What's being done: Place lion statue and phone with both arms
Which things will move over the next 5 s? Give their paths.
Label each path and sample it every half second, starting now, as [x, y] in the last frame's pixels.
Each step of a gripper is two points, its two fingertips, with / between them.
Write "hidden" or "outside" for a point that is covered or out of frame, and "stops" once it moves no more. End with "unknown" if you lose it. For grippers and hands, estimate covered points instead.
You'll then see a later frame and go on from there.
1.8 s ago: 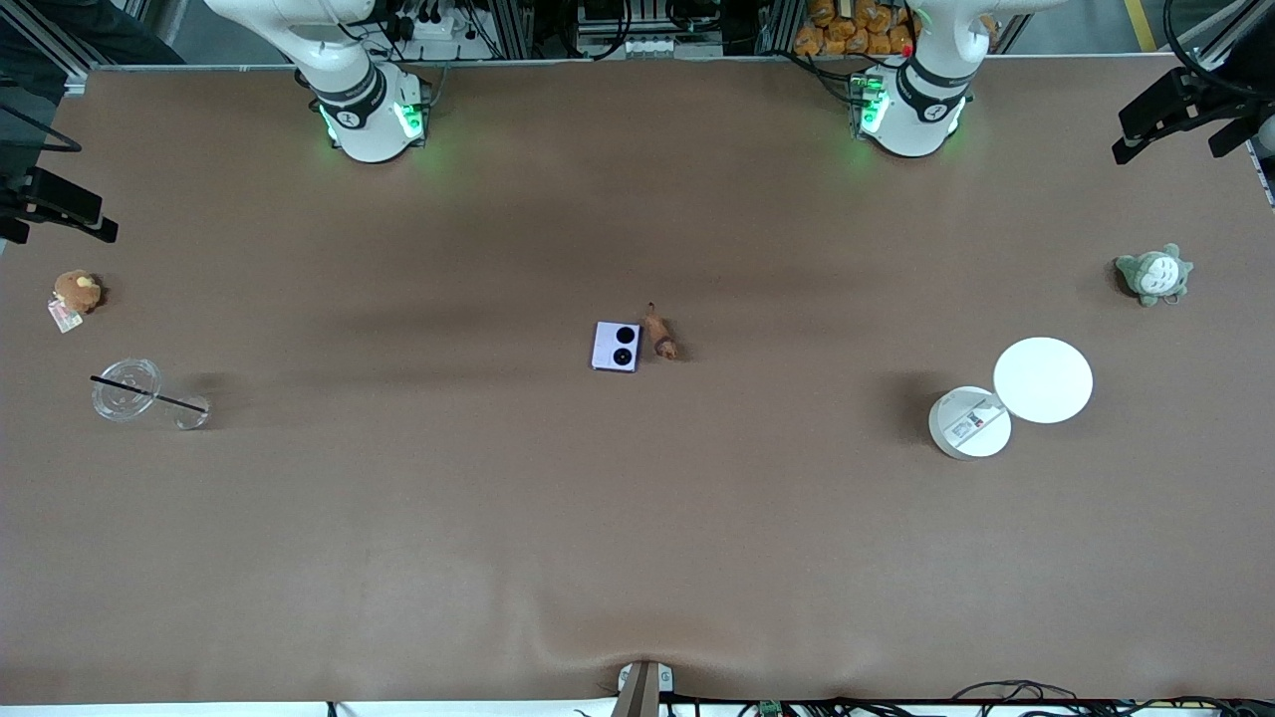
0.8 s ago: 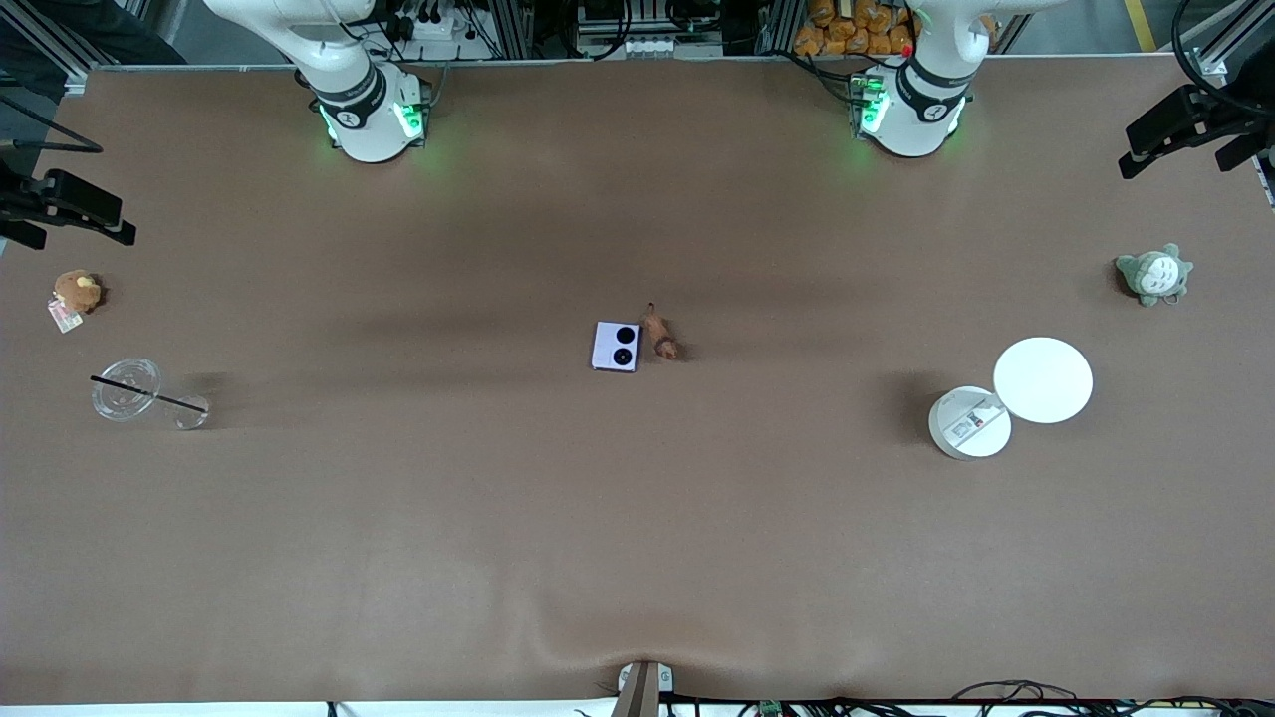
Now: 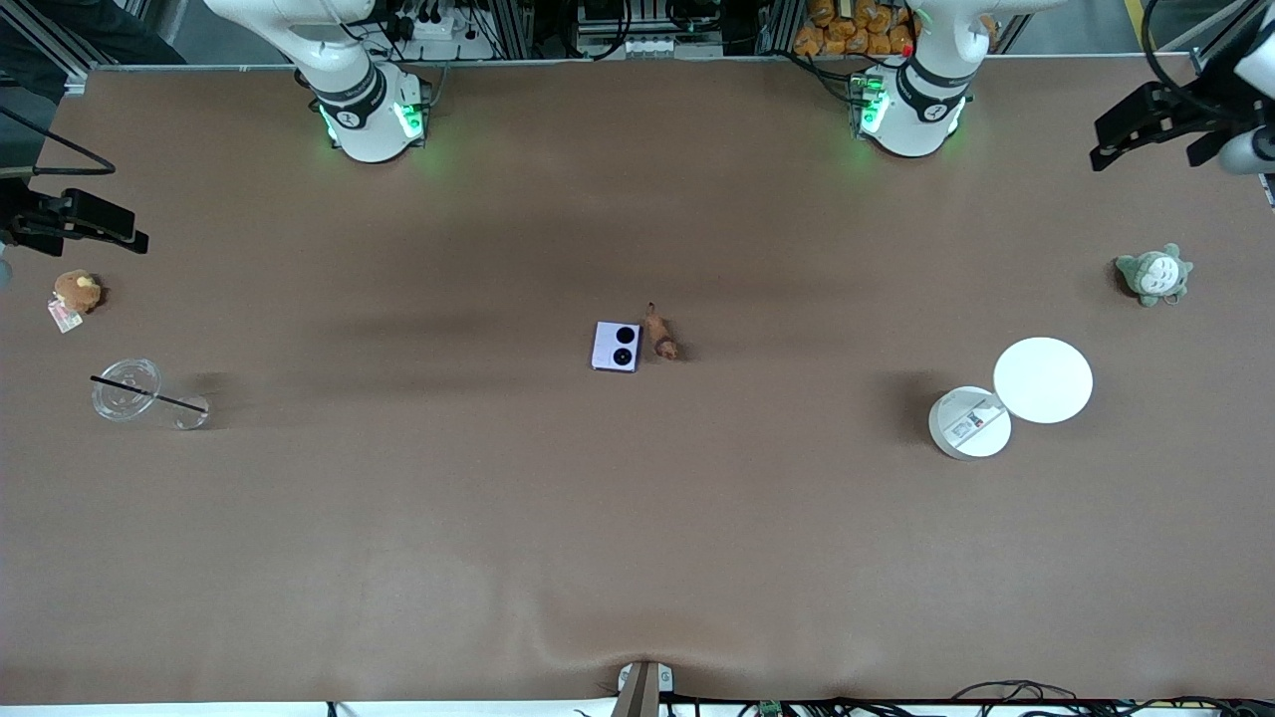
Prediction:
robot's left gripper: [1098, 166]/[1187, 159] [1029, 188]/[1115, 185] [954, 222]/[1036, 219] [833, 267]/[907, 257] [719, 297]/[783, 278] [651, 327]/[704, 298] [645, 352]/[688, 319] [647, 358]/[687, 325] [650, 362]/[683, 334] [657, 356]/[679, 338] [690, 380]/[708, 368]
robot's right gripper: [65, 248]/[143, 245] [66, 248]/[144, 245] [67, 248]/[144, 246] [72, 254]/[149, 250] [75, 256]/[152, 253] [75, 256]/[152, 253] [76, 257]/[152, 253] [83, 262]/[159, 259] [99, 267]/[174, 261] [190, 292]/[261, 283] [351, 329]/[416, 331]

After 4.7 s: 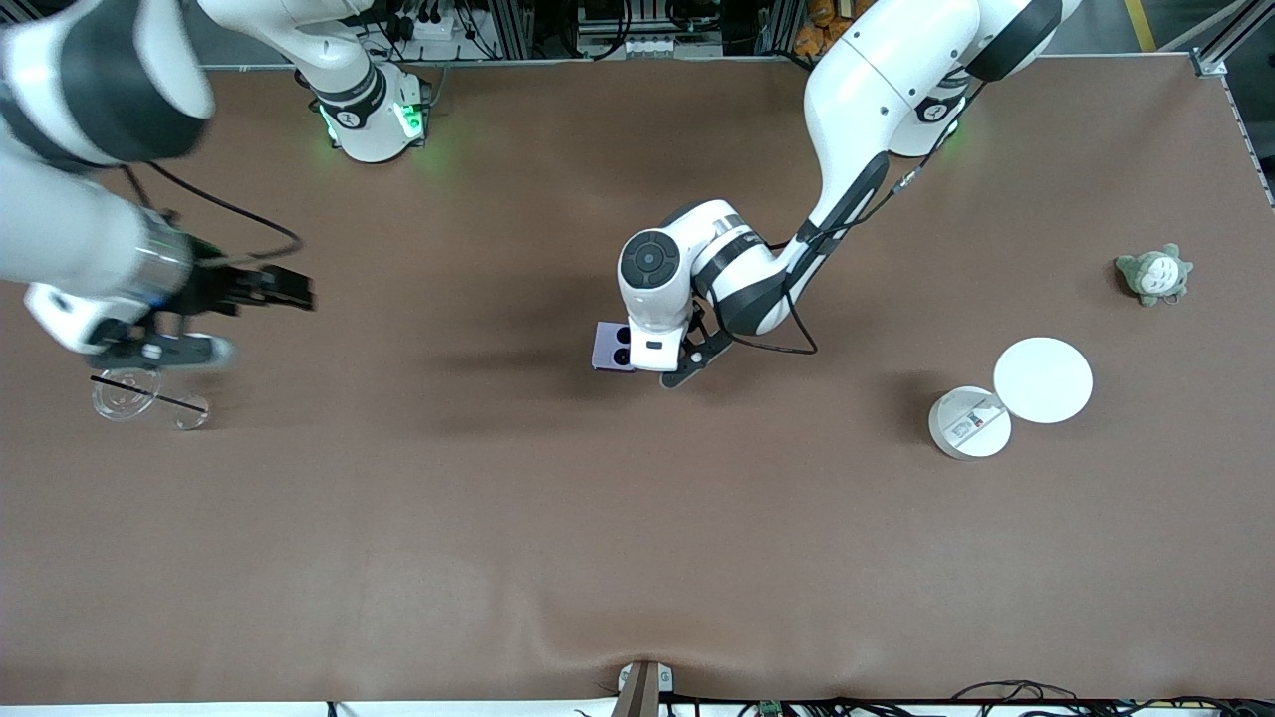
lavender flip phone: [616, 347] [616, 347] [616, 347] [616, 347] [616, 347] [616, 347] [616, 347] [614, 348] [584, 369] [545, 390] [392, 414]
robot's left gripper: [662, 357]/[677, 344] [737, 392]/[756, 382] [818, 404]/[840, 400] [845, 418]/[868, 418] [860, 426]/[882, 427] [885, 427]/[907, 428] [888, 427]/[910, 428] [880, 423]/[932, 425] [884, 391]/[949, 393] [881, 353]/[950, 351] [897, 319]/[971, 315]
robot's right gripper: [242, 307]/[312, 302] [405, 340]/[468, 344] [519, 348]/[576, 349] [576, 339]/[628, 345] [587, 341]/[638, 346] [587, 341]/[637, 346] [587, 342]/[637, 348] [588, 344]/[637, 349] [596, 346]/[638, 351] [529, 371]/[575, 383] [359, 422]/[408, 428]

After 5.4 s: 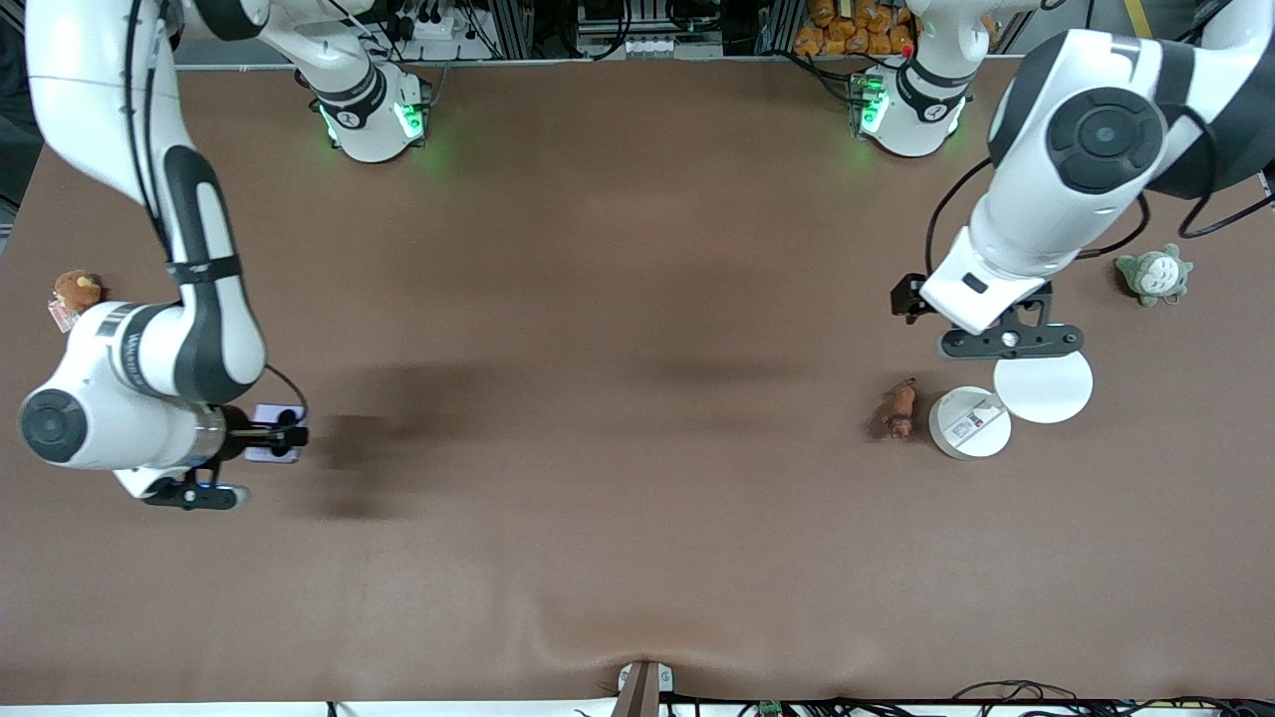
robot's left gripper: [913, 319]/[989, 315] [962, 303]/[1044, 299] [999, 295]/[1084, 293] [1058, 288]/[1147, 286] [1082, 225]/[1167, 223] [1078, 208]/[1163, 207] [1100, 197]/[1188, 195] [1129, 187]/[1223, 181] [1115, 176]/[1205, 165] [1112, 183]/[1200, 172] [1126, 183]/[1214, 170]
robot's right gripper: [255, 434]/[303, 436] [237, 445]/[282, 446] [234, 426]/[277, 429] [237, 421]/[285, 423] [225, 431]/[276, 432] [133, 399]/[199, 392] [70, 306]/[145, 295] [69, 252]/[147, 242] [60, 223]/[141, 218] [49, 225]/[131, 226] [46, 225]/[128, 226]

